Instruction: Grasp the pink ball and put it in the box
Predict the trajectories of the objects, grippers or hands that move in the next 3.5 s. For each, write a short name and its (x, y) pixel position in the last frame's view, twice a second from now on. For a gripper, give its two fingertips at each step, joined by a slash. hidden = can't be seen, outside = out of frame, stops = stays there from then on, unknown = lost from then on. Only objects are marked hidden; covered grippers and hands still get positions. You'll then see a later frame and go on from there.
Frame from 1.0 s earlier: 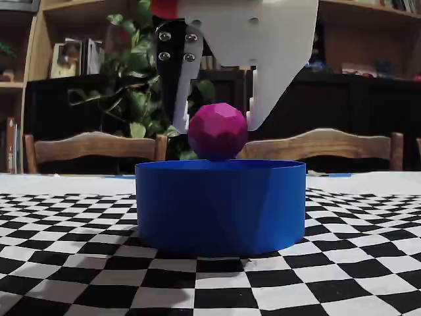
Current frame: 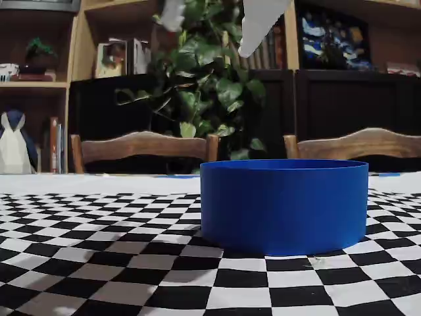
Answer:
white robot gripper: (171, 29)/(244, 55) (212, 11)/(243, 26) (232, 50)/(242, 60) (236, 128)/(242, 138) (238, 171)/(241, 181) (239, 192)/(241, 201) stops

